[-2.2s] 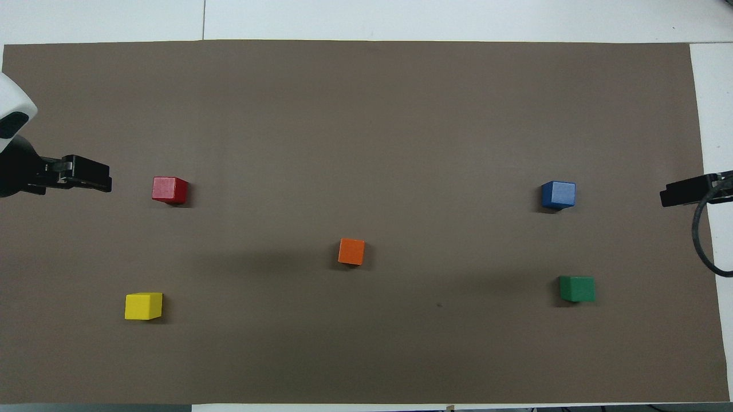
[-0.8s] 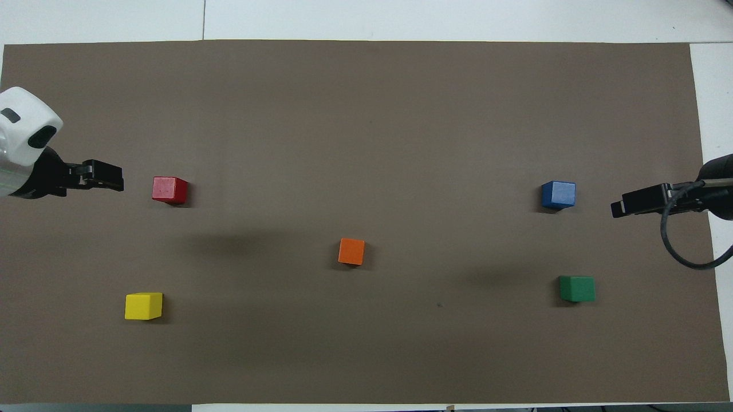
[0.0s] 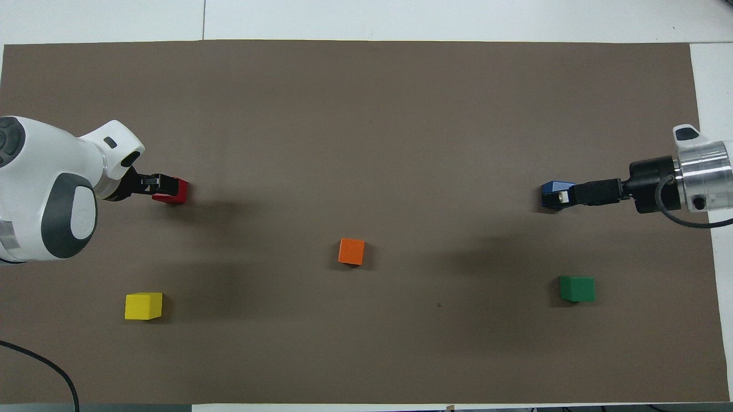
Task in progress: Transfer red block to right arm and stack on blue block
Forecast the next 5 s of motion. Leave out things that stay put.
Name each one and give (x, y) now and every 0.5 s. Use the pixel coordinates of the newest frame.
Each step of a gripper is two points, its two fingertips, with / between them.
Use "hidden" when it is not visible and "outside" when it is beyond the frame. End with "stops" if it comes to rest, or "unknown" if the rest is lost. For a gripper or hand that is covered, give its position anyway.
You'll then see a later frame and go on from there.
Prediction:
red block: (171, 190) (171, 190) (172, 190) (180, 192) (209, 204) (266, 202) (326, 196) (345, 185) (359, 193) (365, 193) (370, 189)
robot's left gripper: (171, 189)/(128, 190) (184, 189)/(144, 190) (182, 190)/(160, 192) (191, 184)/(171, 196) (224, 191)/(208, 219) (275, 182)/(269, 216) (330, 181)/(332, 216) (350, 164)/(360, 198) (363, 177)/(372, 208) (368, 176)/(378, 208) (353, 163)/(368, 210)
robot's right gripper: (557, 201)/(543, 201) (519, 192)/(519, 191) (459, 182)/(468, 179) (425, 170)/(448, 164) (402, 189)/(437, 180) (381, 195)/(424, 178) (362, 202)/(405, 181) (351, 200)/(391, 179) (343, 194)/(382, 173) (343, 189)/(365, 176) (343, 187)/(366, 175)

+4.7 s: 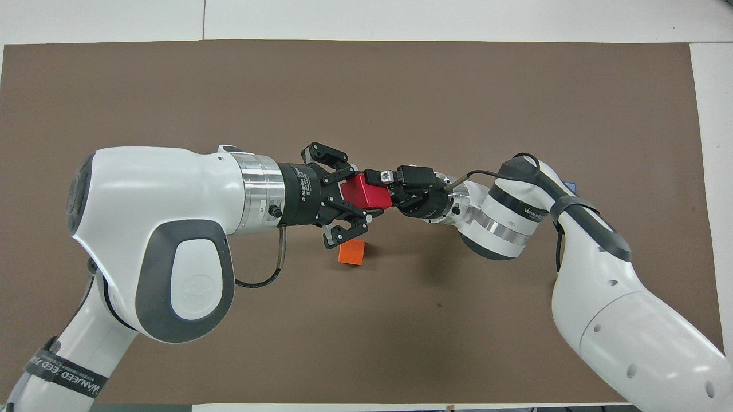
red block: (365, 192) (373, 187) (381, 181) (448, 193) (519, 196) (577, 198) (580, 195) (574, 194) stops
robot's left gripper: (368, 176)/(377, 208) (313, 143)/(331, 200) (217, 134)/(221, 192) (128, 150)/(108, 199) (107, 174)/(55, 197) (92, 175)/(31, 183) (109, 195)/(48, 201) (104, 181)/(42, 189) (110, 172)/(48, 178) (119, 174)/(60, 182) (121, 176)/(61, 183)
robot's right gripper: (343, 189)/(365, 176) (343, 182)/(365, 170) (359, 174)/(372, 162) (429, 188)/(430, 182) (514, 198)/(500, 200) (581, 185)/(556, 189) (588, 181)/(562, 183) (579, 184)/(554, 185) (581, 184)/(557, 184) (580, 183)/(555, 183) (592, 183)/(555, 182)

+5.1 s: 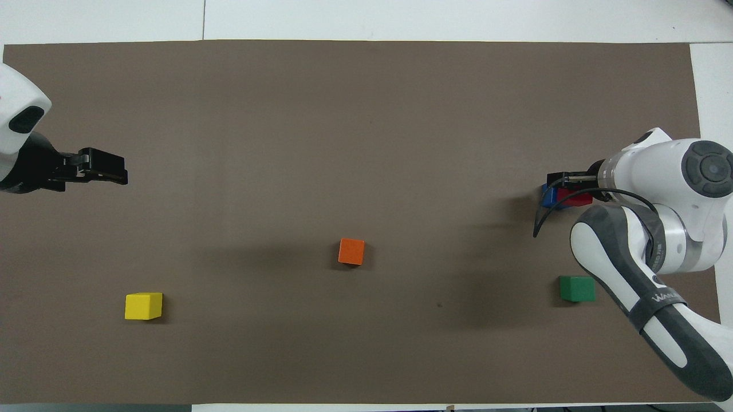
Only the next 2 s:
robot's right gripper: (596, 183)/(553, 182) (609, 176)/(564, 174) (647, 159)/(594, 159) (701, 181)/(640, 184) (731, 200)/(666, 202)

